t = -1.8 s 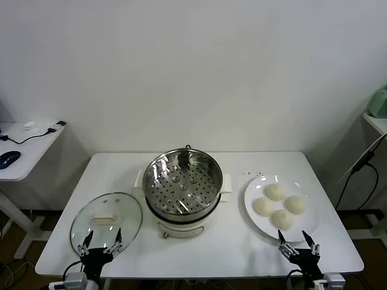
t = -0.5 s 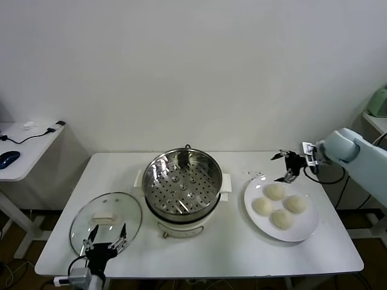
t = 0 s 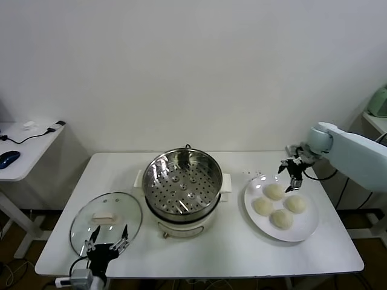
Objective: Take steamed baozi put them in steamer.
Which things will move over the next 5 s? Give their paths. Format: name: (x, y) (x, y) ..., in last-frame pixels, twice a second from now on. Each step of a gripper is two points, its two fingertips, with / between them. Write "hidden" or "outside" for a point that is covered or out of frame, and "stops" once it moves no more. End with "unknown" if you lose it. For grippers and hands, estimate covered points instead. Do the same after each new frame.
white baozi: (275, 192) (275, 192) (274, 190) (274, 176) (221, 146) (198, 161) (187, 168) (184, 170) stops
robot's left gripper: (99, 224)/(125, 223) (101, 228)/(128, 226) (103, 230)/(129, 229) (101, 229)/(128, 229) (105, 226)/(132, 226) (105, 229)/(132, 229) stops
robot's right gripper: (278, 176)/(284, 195) (273, 183)/(277, 201) (274, 184)/(276, 198) (265, 158)/(269, 171) (203, 151)/(217, 163) (183, 166)/(200, 169) (179, 170)/(194, 172) (176, 167)/(197, 171) (210, 140)/(231, 150) (267, 169)/(279, 190) (272, 193)/(277, 215)

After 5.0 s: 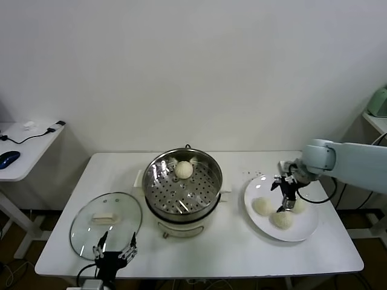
white baozi: (263, 206) (263, 206) (262, 201) (254, 183) (217, 152) (177, 172) (165, 183) stops
robot's left gripper: (107, 230)/(133, 230) (107, 232)/(133, 232) (105, 232)/(132, 232) (106, 230)/(133, 229) (111, 223)/(138, 224) stops
robot's right gripper: (272, 193)/(277, 215) (266, 196)/(269, 217) (264, 199)/(266, 215) (259, 171)/(262, 186) (206, 146)/(208, 162) (174, 169)/(175, 186) (165, 177)/(165, 195) (176, 164)/(179, 185) (251, 163)/(258, 185) (288, 197)/(297, 220) (285, 208)/(291, 230)

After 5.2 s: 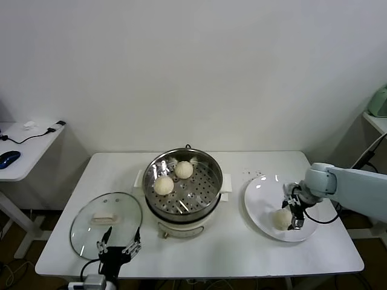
white baozi: (282, 219) (281, 217) (243, 199) (205, 181) (187, 198) (180, 204) stops
robot's right gripper: (284, 209)/(289, 231) (281, 209)/(285, 224) (254, 155)/(261, 170) (195, 170)/(211, 179) (178, 201)/(195, 204) (169, 201)/(194, 204) (199, 157)/(220, 170) (277, 163)/(291, 183) (298, 186)/(308, 206) (295, 192)/(302, 212) (294, 197)/(298, 210)

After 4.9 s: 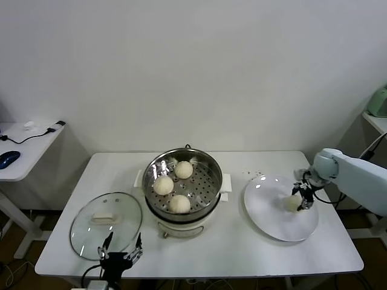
white baozi: (294, 203) (287, 185) (234, 160) (207, 171) (203, 182) (201, 186) stops
robot's left gripper: (112, 230)/(139, 231) (112, 231)/(139, 232) (114, 227)/(141, 229) (113, 226)/(140, 226) (114, 227)/(141, 228) (113, 227)/(140, 228) (109, 225)/(137, 225) (102, 218)/(130, 218) (95, 213)/(124, 214) (80, 207)/(111, 210) (82, 211)/(104, 220)
robot's right gripper: (294, 196)/(299, 211) (285, 178)/(289, 190) (233, 149)/(237, 163) (204, 167)/(207, 180) (204, 177)/(207, 190) (199, 173)/(205, 193) (188, 132)/(187, 154) (220, 93)/(205, 111) (265, 118)/(244, 128) (283, 172)/(262, 177) (287, 211)/(265, 213)

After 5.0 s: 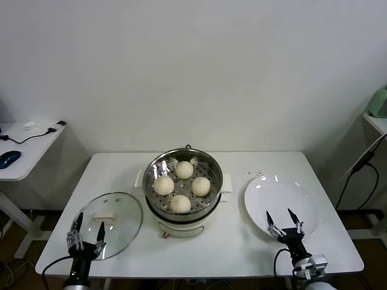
glass lid with white handle: (106, 226) (106, 226) (106, 226) (106, 226) (103, 226) (91, 215) (95, 191) (140, 181) (176, 179) (183, 180) (183, 181)
robot's left gripper: (82, 211)/(104, 220) (92, 214)/(103, 225) (96, 207)/(104, 219) (99, 205)/(104, 214) (102, 210)/(103, 212) (88, 200)/(89, 201) (79, 171)/(81, 172) (131, 159)/(132, 160) (171, 158)/(172, 160) (182, 161)/(182, 163) (181, 163)/(181, 164)
robot's right gripper: (287, 211)/(265, 213) (292, 220)/(270, 221) (295, 220)/(272, 221) (295, 221)/(272, 222) (294, 219)/(271, 220) (297, 217)/(274, 218) (299, 212)/(275, 214) (296, 211)/(272, 213) (295, 213)/(271, 215) (295, 216)/(271, 218) (293, 217)/(269, 219)

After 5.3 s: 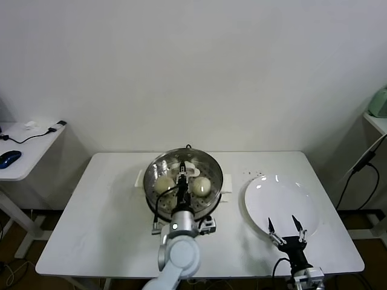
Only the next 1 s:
robot's left gripper: (183, 161)/(183, 164) (180, 158)/(183, 171) (154, 147)/(171, 164)

